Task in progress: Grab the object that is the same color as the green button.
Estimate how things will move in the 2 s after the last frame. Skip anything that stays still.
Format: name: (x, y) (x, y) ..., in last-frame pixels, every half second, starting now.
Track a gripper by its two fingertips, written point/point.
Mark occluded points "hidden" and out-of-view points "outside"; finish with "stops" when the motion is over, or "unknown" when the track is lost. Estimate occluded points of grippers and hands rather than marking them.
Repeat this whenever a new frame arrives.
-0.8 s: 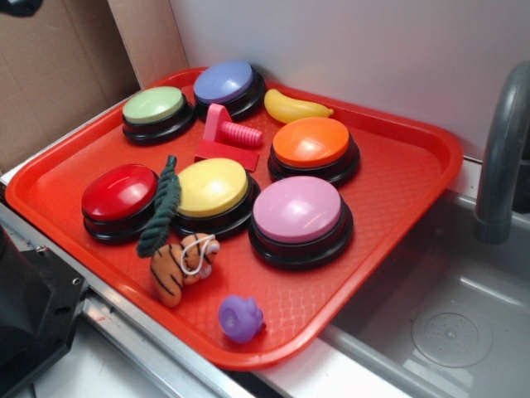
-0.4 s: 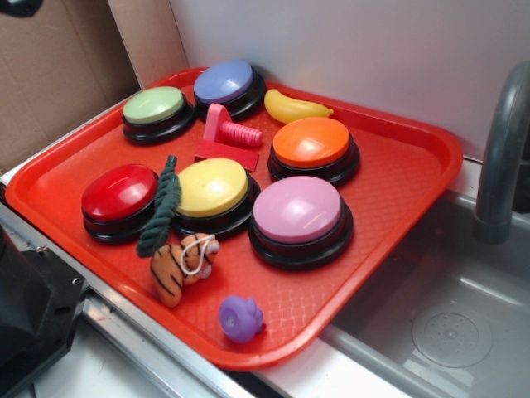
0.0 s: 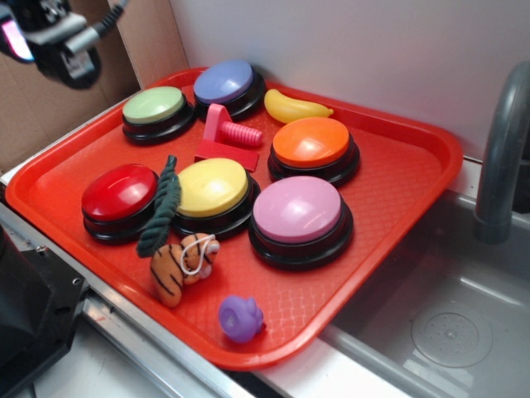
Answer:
dark green rope: (161, 209) (161, 209) (160, 206) (158, 198) (155, 190)
robot's right gripper: (44, 65)/(87, 83) (117, 151)/(169, 173) (147, 212)/(207, 230) (152, 228)/(202, 238) (159, 194)/(183, 201)

